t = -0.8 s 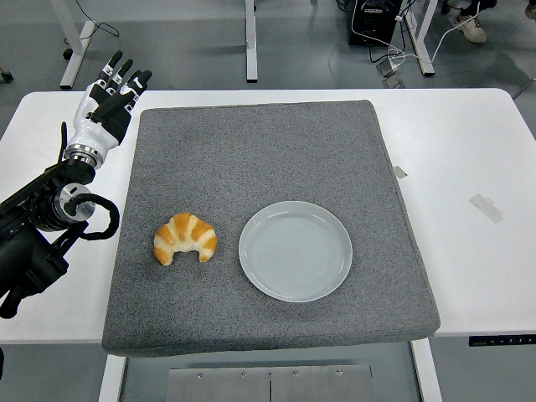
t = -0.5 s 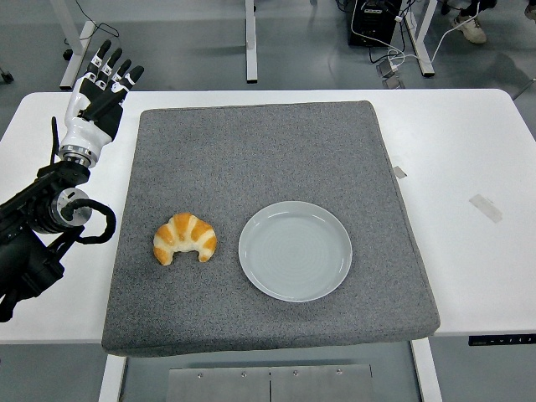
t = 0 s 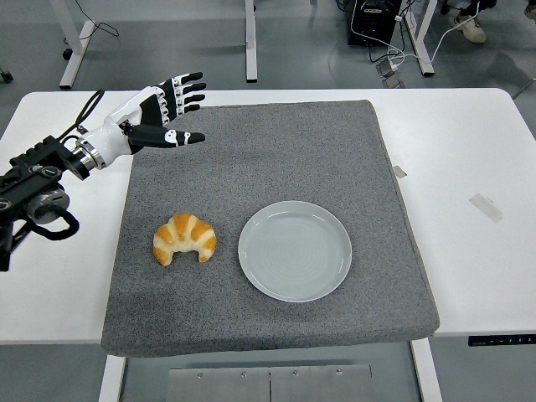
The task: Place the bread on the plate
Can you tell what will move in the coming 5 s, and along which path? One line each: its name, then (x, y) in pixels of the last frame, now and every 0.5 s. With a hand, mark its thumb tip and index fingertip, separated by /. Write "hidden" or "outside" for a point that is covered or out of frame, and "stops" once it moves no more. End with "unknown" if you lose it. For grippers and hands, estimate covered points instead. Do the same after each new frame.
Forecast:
croissant bread: (185, 237) (185, 237) (185, 237) (185, 237) (185, 237) (185, 237) (185, 237) (183, 238) (183, 228) (194, 196) (225, 165)
black and white robot hand: (204, 137)/(202, 75) (158, 151)/(181, 80) (141, 201)/(184, 137) (139, 232)/(194, 175) (155, 249)/(211, 202) (169, 254)/(222, 213) (172, 256)/(220, 222) (179, 249)/(212, 231) (187, 232)/(211, 224) (200, 199)/(222, 191) (232, 169)/(255, 160)

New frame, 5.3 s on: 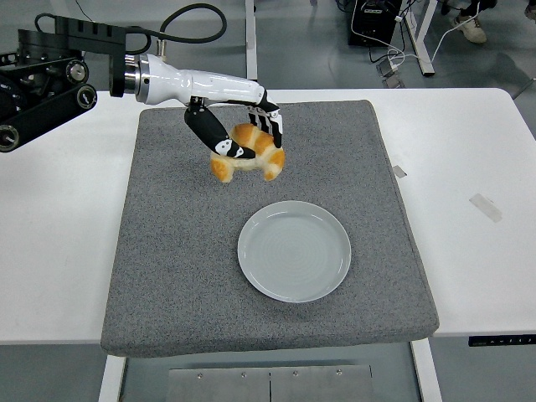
croissant bread: (248, 152) (279, 196) (282, 219) (285, 238) (289, 241) stops
black and white robot hand: (255, 155)/(279, 147) (286, 201)/(309, 196) (288, 223)/(310, 219) (292, 242)/(313, 240) (295, 245)/(317, 242) (302, 240)/(341, 215) (304, 208)/(355, 152) (274, 117)/(294, 43) (200, 69)/(192, 6) (139, 81)/(137, 27) (141, 87)/(131, 44)

